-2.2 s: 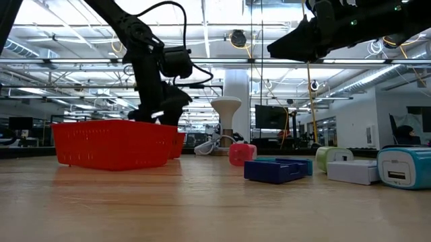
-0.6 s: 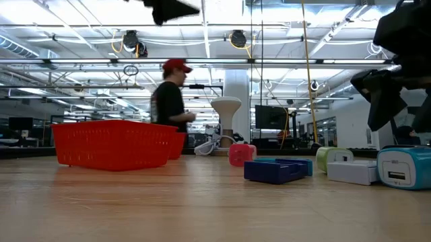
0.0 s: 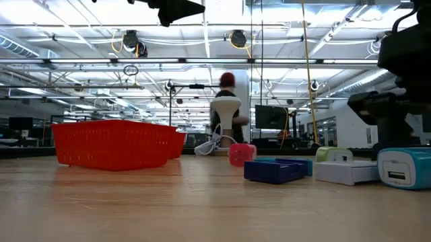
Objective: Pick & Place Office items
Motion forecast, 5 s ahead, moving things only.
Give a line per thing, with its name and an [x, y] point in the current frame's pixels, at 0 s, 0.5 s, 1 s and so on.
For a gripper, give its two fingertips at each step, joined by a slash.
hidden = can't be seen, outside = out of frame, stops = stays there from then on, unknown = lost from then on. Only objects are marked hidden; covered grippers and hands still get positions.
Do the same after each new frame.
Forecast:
black USB charger: [389, 160] [383, 161] [376, 162] [365, 149] [324, 89] [277, 57] [275, 65] [273, 73] [294, 69] [299, 50] [335, 7]
white box: [348, 173] [339, 173] [331, 173] [324, 173] stops
robot's left gripper: [205, 8]/outside [204, 13]/outside [204, 13]/outside [204, 14]/outside [204, 14]/outside [217, 20]/outside [217, 22]/outside [199, 44]/[207, 29] [152, 49]/[160, 36] [147, 67]/[150, 44] [157, 44]/[154, 17]
robot's right gripper: [430, 152]/[380, 150] [392, 138]/[348, 132] [395, 153]/[351, 148] [382, 150]/[355, 148] [326, 77]/[315, 76] [273, 55]/[273, 50] [267, 65]/[269, 58] [275, 70]/[276, 70] [295, 64]/[296, 66] [302, 40]/[297, 48] outside

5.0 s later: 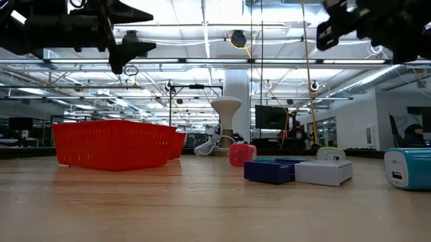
black USB charger: [335, 7] hidden hidden hidden hidden [269, 69] [264, 61] [264, 59] [264, 58] [265, 59] [264, 63]
robot's left gripper: [157, 44]/[154, 17] [158, 46]/[155, 20] [158, 45]/[155, 21] [158, 45]/[155, 22] [177, 58]/[177, 31] [237, 60]/[245, 34] [253, 66]/[264, 42] [252, 74]/[264, 49] [255, 68]/[267, 44] [258, 71]/[271, 47] [261, 68]/[268, 53]
robot's right gripper: outside outside outside outside [294, 44]/[289, 48] [268, 70]/[268, 66] [266, 64]/[267, 59] [265, 61]/[266, 56] [265, 60]/[266, 55] [265, 61]/[266, 56] [265, 65]/[266, 60]

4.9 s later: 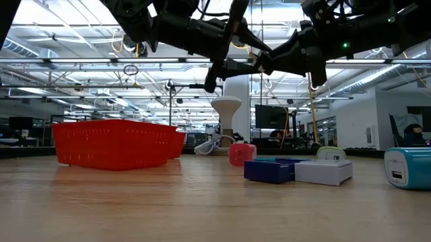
black USB charger: [265, 63] [263, 63] [201, 62] [155, 92] [147, 114] [148, 118] hidden hidden hidden hidden hidden
robot's left gripper: [261, 69]/[270, 50] [258, 65]/[265, 51] [198, 58]/[205, 51] [149, 91]/[156, 90] [144, 118]/[152, 115] [146, 118]/[154, 115] [148, 135]/[157, 134] [145, 134]/[154, 133] [146, 136]/[154, 136] [151, 148]/[160, 148] [152, 148]/[168, 145]
robot's right gripper: [265, 65]/[266, 60] [264, 63]/[267, 59] [272, 34]/[275, 40] [276, 30]/[276, 41] stops

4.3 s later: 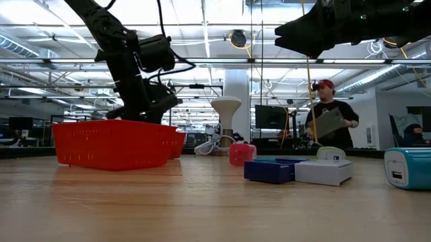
pink USB charger: [242, 155] [242, 155] [242, 155] [243, 155] [246, 155] [249, 155] [248, 146] [243, 123] [238, 100] [236, 80] [238, 65]
robot's left gripper: [151, 144]/[159, 143] [151, 150]/[164, 149] [157, 128]/[174, 121] [164, 56]/[174, 43] [163, 46]/[169, 27] [162, 49]/[168, 31] [161, 52]/[168, 35] [161, 53]/[168, 36] [161, 54]/[169, 34] [177, 62]/[185, 38] [210, 70]/[219, 41]
robot's right gripper: [276, 33]/[276, 42] [276, 33]/[276, 43] [276, 34]/[276, 43] [284, 55]/[281, 65] [263, 128]/[256, 127] [247, 154]/[235, 148] [251, 150]/[242, 146] [259, 156]/[252, 153] [246, 135]/[242, 134] [233, 68]/[233, 65] [235, 57]/[236, 52]

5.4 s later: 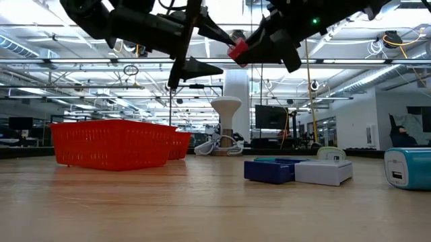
pink USB charger: [240, 52] [237, 47] [235, 46] [234, 47] [234, 49] [234, 51] [234, 53] [210, 65] [156, 90] [143, 120] hidden
robot's left gripper: [225, 67]/[236, 38] [227, 54]/[235, 26] [227, 50]/[236, 19] [225, 58]/[238, 30] [225, 59]/[239, 34] [225, 62]/[237, 42] [225, 63]/[233, 50] [210, 60]/[218, 51] [148, 88]/[156, 84] [145, 119]/[154, 117] [147, 134]/[156, 133]
robot's right gripper: [240, 63]/[241, 56] [239, 55]/[239, 49] [236, 54]/[238, 49] [234, 54]/[236, 49] [234, 54]/[236, 48] [234, 55]/[236, 49] [235, 54]/[237, 48] [232, 51]/[237, 45] [233, 47]/[238, 44] [231, 51]/[236, 50] [232, 52]/[236, 51]

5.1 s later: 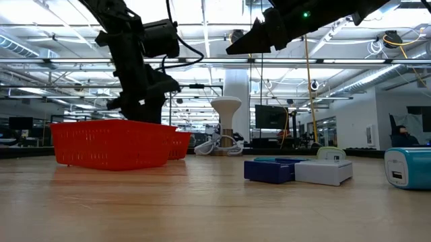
teal USB charger: [414, 169] [414, 169] [414, 169] [414, 169] [414, 169] [414, 169] [414, 169] [366, 164] [318, 160] [286, 157] [284, 157]
green USB charger: [331, 159] [331, 159] [331, 159] [331, 159] [331, 159] [331, 159] [331, 159] hidden hidden [302, 157] [300, 157]
white box: [324, 173] [324, 173] [324, 173] [324, 173] [324, 173] [324, 173] [324, 173] [318, 172] [312, 172] stops
teal box: [283, 167] [283, 167] [283, 167] [283, 167] [283, 167] [283, 167] [283, 167] [269, 165] [256, 164] stops
robot's left gripper: [149, 136]/[157, 135] [149, 141]/[160, 139] [150, 139]/[160, 138] [158, 98]/[164, 93] [156, 45]/[159, 37] [161, 18]/[163, 5] [162, 24]/[166, 11] [163, 28]/[166, 18] [161, 29]/[164, 21] [164, 36]/[168, 26] [170, 33]/[174, 21]
robot's right gripper: [232, 52]/[236, 51] [232, 53]/[236, 51] [232, 53]/[236, 51] [233, 56]/[237, 55] [239, 38]/[236, 44] outside/[371, 27] outside outside [321, 148]/[313, 158] [289, 146]/[291, 148] [313, 149]/[311, 151]

